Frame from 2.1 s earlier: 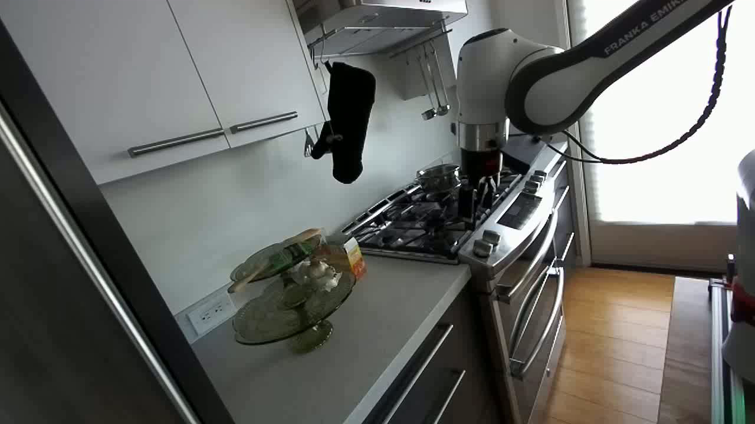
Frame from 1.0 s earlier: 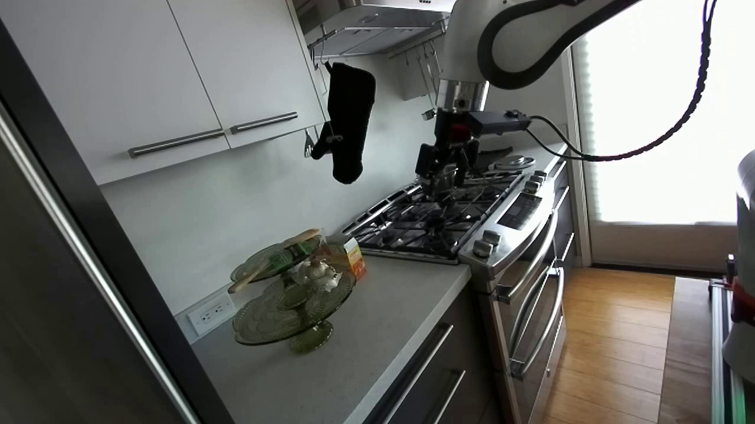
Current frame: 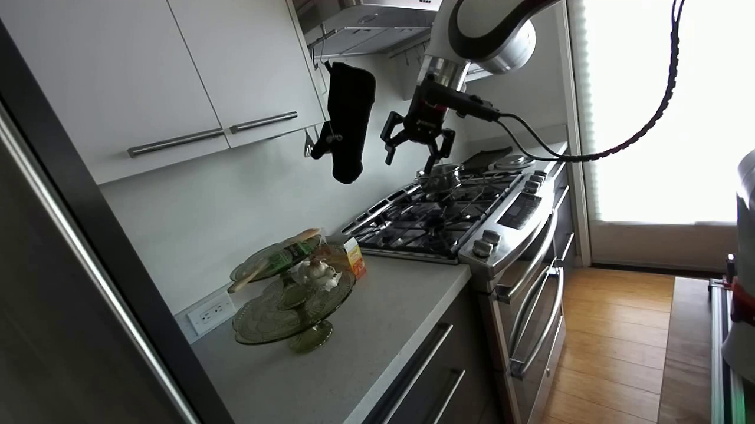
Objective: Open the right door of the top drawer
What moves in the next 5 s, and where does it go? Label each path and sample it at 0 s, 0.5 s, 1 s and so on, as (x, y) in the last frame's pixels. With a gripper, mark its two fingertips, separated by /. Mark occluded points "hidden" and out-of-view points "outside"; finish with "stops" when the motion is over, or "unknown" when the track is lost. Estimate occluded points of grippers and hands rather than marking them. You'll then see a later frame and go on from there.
gripper: (425, 173)/(390, 165) (373, 144)/(342, 122) (304, 135)/(278, 101) (287, 131)/(262, 94) (275, 126)/(253, 88) (273, 137)/(254, 100) (260, 145)/(245, 113) (245, 135)/(239, 121) (242, 132)/(239, 124) (251, 129)/(247, 122) (272, 123)/(268, 115)

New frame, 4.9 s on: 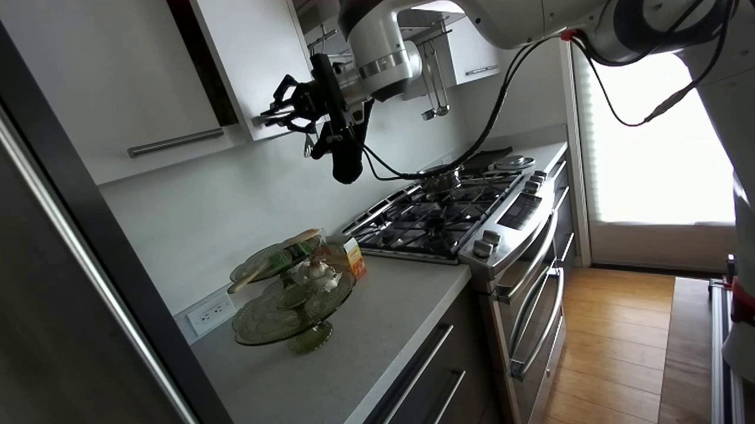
white cabinet door with metal handle: (262, 62) (283, 60) (313, 58) (326, 56) stops
gripper: (265, 125)/(261, 117) (295, 116)/(291, 108) (344, 102)/(341, 94) (385, 88)/(376, 59) (416, 83)/(403, 41) (417, 102)/(401, 61) (396, 91)/(375, 46) (379, 43)/outside (372, 33)/outside (378, 41)/outside (378, 45)/outside

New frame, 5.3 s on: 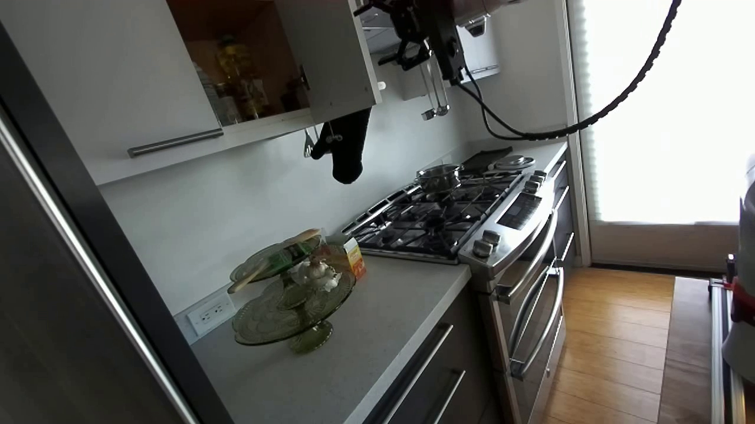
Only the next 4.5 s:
gripper: (378, 60)/(355, 15) (374, 53)/(353, 9) (370, 51)/(348, 7) (356, 58)/(332, 18) (346, 58)/(324, 16) (368, 54)/(347, 14) (386, 44)/(365, 7) (382, 58)/(357, 22) (383, 76)/(353, 44) (397, 88)/(357, 63)

